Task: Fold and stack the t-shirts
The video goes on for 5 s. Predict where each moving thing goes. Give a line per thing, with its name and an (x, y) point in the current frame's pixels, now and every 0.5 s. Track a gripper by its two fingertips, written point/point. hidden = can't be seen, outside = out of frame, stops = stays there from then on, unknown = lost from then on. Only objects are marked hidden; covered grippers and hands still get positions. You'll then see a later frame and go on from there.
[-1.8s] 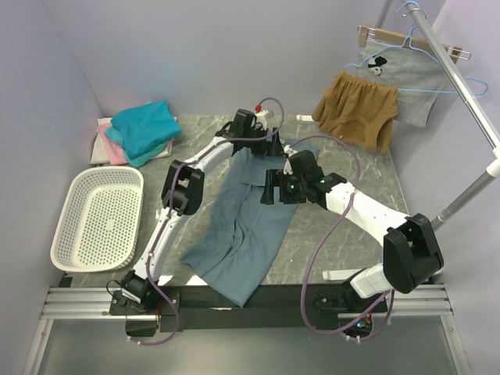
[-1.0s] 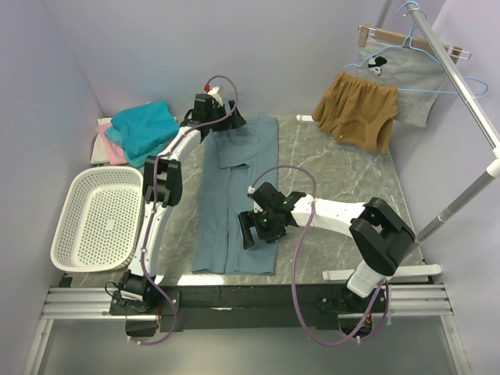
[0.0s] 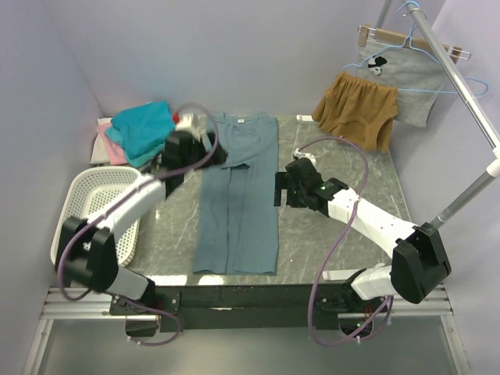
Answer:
blue-grey t-shirt: (238, 195) (238, 195) (238, 195) (238, 195) (239, 195) (240, 192) (241, 179) (241, 169) (242, 164) stops
robot's left gripper: (203, 158)/(226, 153) (190, 236)/(213, 226) (186, 267)/(210, 256) (191, 267)/(206, 259) (199, 267)/(199, 267) (199, 263)/(199, 263) (204, 218)/(204, 218) (212, 169)/(212, 169) (198, 169)/(208, 166) (206, 168)/(225, 163) (219, 178)/(236, 175)
robot's right gripper: (277, 200)/(302, 201) (274, 233)/(296, 234) (273, 250)/(294, 251) (267, 262)/(280, 263) (274, 267)/(274, 267) (276, 263)/(276, 263) (271, 217)/(271, 217) (266, 179)/(266, 179) (278, 171)/(283, 171) (264, 168)/(284, 171) (256, 171)/(275, 173)

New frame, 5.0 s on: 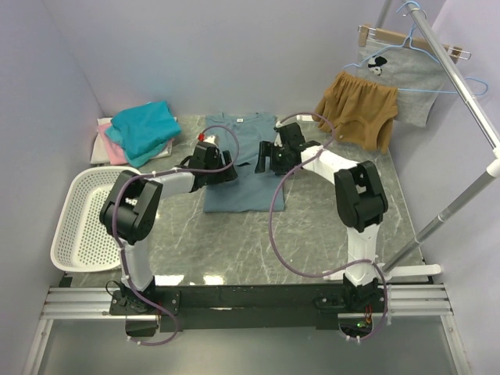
blue-grey t-shirt: (243, 164) (243, 164) (243, 164) (243, 164) (244, 166) (246, 172) (249, 187) (249, 183) (248, 168) (248, 163) (248, 162)
robot's left gripper: (220, 179)/(236, 175) (206, 178)/(224, 174) (194, 196)/(213, 190) (200, 210)/(218, 205) (209, 212)/(216, 210) (210, 211)/(210, 211) (222, 242)/(222, 242) (218, 209)/(218, 209) (214, 148)/(215, 148) (206, 142)/(220, 137) (218, 130)/(231, 126)
robot's right gripper: (256, 171)/(275, 173) (261, 167)/(281, 169) (277, 173)/(297, 176) (276, 194)/(293, 198) (272, 201)/(279, 204) (276, 205)/(276, 205) (285, 234)/(285, 234) (284, 203)/(284, 203) (270, 148)/(270, 148) (269, 131)/(282, 137) (253, 130)/(266, 133)

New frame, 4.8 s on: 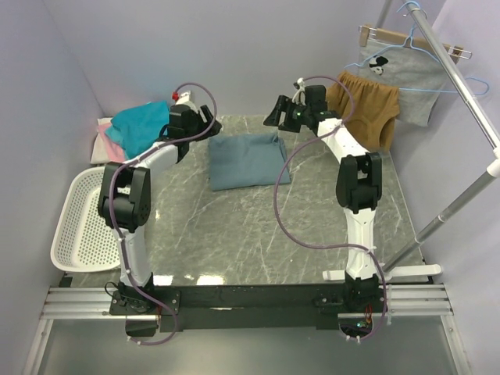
robot's left gripper: (206, 131)/(221, 126) (227, 142)/(238, 139) (217, 142)/(228, 138) (213, 141)/(225, 137) (214, 142)/(225, 137) (214, 142)/(225, 138) (215, 143)/(227, 138) (211, 142)/(225, 137) (201, 161)/(216, 155) (211, 168)/(226, 163) (242, 169)/(243, 169)
robot's right gripper: (263, 124)/(277, 128) (251, 127)/(264, 132) (264, 132)/(279, 138) (272, 129)/(284, 132) (274, 143)/(283, 145) (276, 150)/(276, 150) (281, 159)/(281, 159) (291, 152)/(305, 156) (285, 155)/(299, 159) (279, 158)/(293, 163) (274, 156)/(288, 161)

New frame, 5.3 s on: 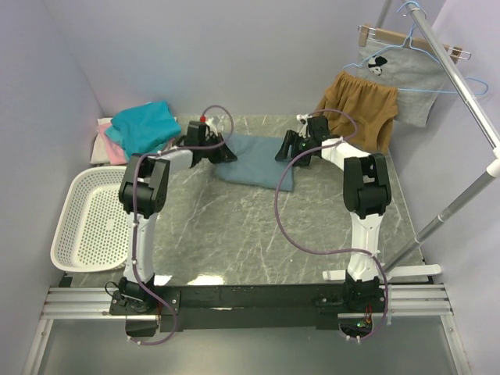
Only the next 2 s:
blue-grey t-shirt: (255, 162) (168, 106) (149, 118) (137, 124) (133, 125)
robot's left gripper: (234, 158)/(235, 158) (163, 90)/(163, 90) (124, 123)/(124, 123) (97, 131)/(116, 117) (162, 114)/(187, 109)
robot's right gripper: (275, 159)/(289, 164) (273, 165)/(287, 170) (264, 169)/(278, 173) (262, 170)/(276, 173) (271, 176)/(291, 179)

